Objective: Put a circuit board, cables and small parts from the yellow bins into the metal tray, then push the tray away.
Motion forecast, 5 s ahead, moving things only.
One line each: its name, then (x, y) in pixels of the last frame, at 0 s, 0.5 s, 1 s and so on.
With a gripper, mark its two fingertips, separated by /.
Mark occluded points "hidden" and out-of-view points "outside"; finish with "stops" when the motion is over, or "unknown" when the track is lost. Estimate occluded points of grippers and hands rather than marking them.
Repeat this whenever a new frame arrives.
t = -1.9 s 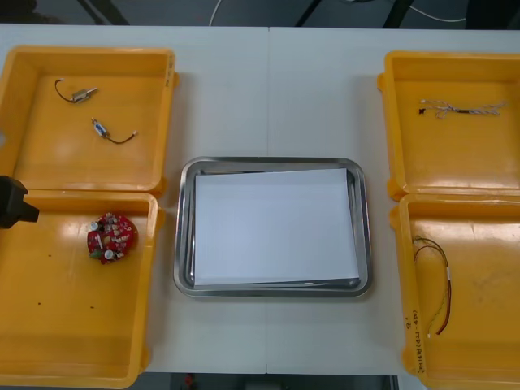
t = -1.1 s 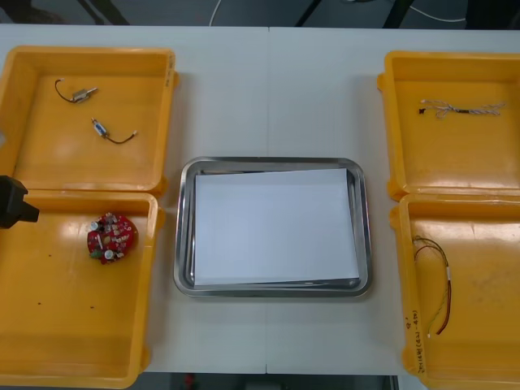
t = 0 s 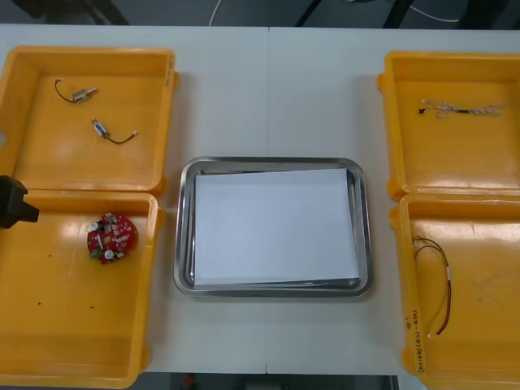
left gripper: (28, 192)/(38, 215) (28, 192)/(38, 215) (28, 192)/(38, 215) (28, 192)/(39, 215) (30, 191)/(42, 215) (33, 191)/(44, 215) (41, 196)/(54, 218) (53, 204)/(67, 224) (66, 213)/(80, 231) (77, 225)/(92, 247) (92, 234)/(106, 260)
right gripper: outside outside outside outside outside outside outside outside (477, 254)/(491, 238) (460, 262)/(474, 247) (443, 269)/(457, 254)

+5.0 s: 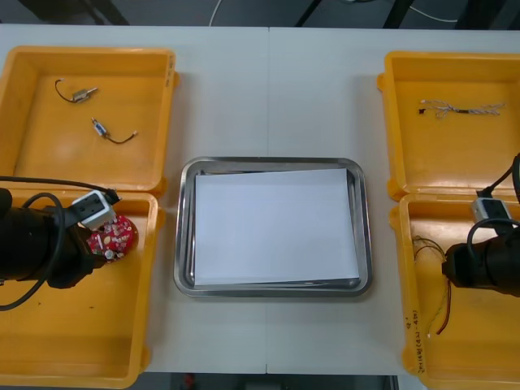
red, black and yellow cable: (439, 282) (439, 282) (439, 282) (439, 282) (439, 282) (439, 282) (439, 282) (439, 282) (438, 282) (441, 283) (460, 278)
left gripper: (92, 234)/(106, 260) (102, 232)/(116, 256) (98, 232)/(113, 256) (94, 233)/(109, 257) (93, 234)/(108, 259) (97, 236)/(112, 259) (102, 237)/(116, 261) (105, 239)/(119, 263) (108, 243)/(119, 261) (114, 247)/(119, 256) (107, 249)/(112, 258)
right gripper: (443, 269)/(457, 254) (438, 270)/(455, 258) (432, 266)/(452, 258) (432, 270)/(452, 262) (429, 273)/(452, 266) (428, 272)/(452, 267) (427, 273)/(452, 268) (428, 274)/(452, 270) (433, 276)/(449, 273) (446, 278)/(452, 276) (456, 279)/(461, 277)

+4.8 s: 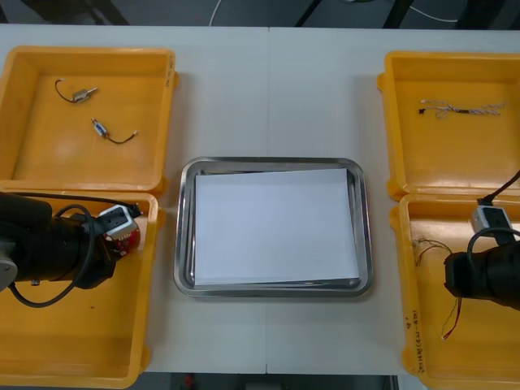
round red circuit board: (116, 235) (95, 241) (73, 247) (54, 258) (56, 262) (61, 273) (67, 272) stops
red, black and yellow cable: (448, 284) (478, 268) (508, 253) (510, 230) (503, 221) (507, 217) stops
left gripper: (114, 247)/(119, 256) (96, 253)/(102, 262) (78, 259)/(84, 268) (59, 270)/(66, 279) (60, 274)/(67, 283) (65, 285)/(71, 294) (70, 281)/(79, 293) (68, 275)/(83, 297) (68, 266)/(84, 290) (59, 267)/(76, 290) (49, 273)/(67, 297)

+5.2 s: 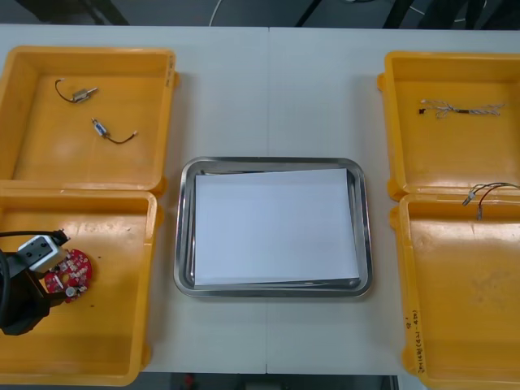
left gripper: (47, 274)/(66, 297) (37, 274)/(54, 297) (34, 277)/(52, 300) (40, 277)/(58, 300) (45, 277)/(63, 300) (50, 280)/(63, 295) (54, 283)/(61, 289) (54, 283)/(61, 289) (54, 276)/(58, 282) (41, 270)/(45, 276) (30, 264)/(37, 273)

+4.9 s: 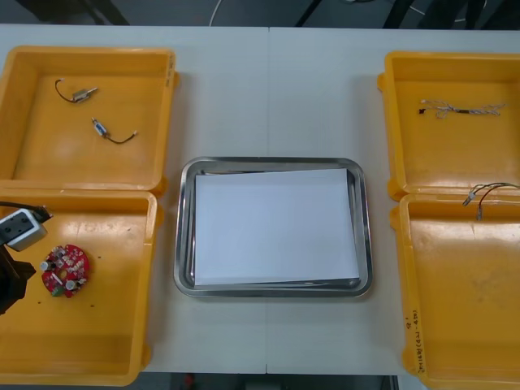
left gripper: (31, 265)/(35, 271) (28, 259)/(43, 282) (30, 265)/(48, 290) (35, 274)/(53, 299) (39, 284)/(58, 308) (45, 284)/(63, 307) (51, 281)/(69, 304) (56, 280)/(71, 301) (57, 283)/(69, 297) (59, 285)/(66, 292) (57, 285)/(64, 292)

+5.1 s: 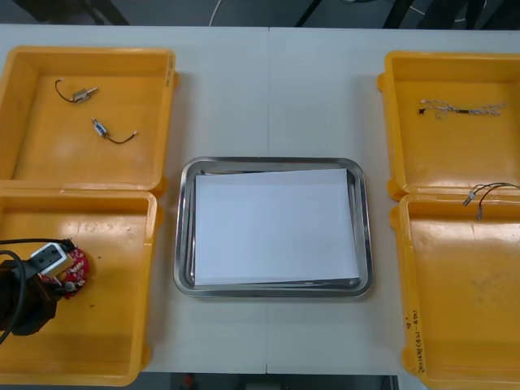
round red circuit board: (64, 271) (54, 253) (62, 245) (116, 223) (168, 210) (197, 218) (212, 235) (222, 250) (223, 254) stops
left gripper: (57, 285)/(63, 292) (45, 270)/(51, 276) (50, 262)/(56, 269) (112, 241)/(118, 248) (175, 226)/(181, 233) (209, 232)/(214, 239) (222, 249)/(228, 256) (229, 263)/(235, 269) (228, 264)/(238, 275) (225, 258)/(241, 278) (218, 241)/(236, 264)

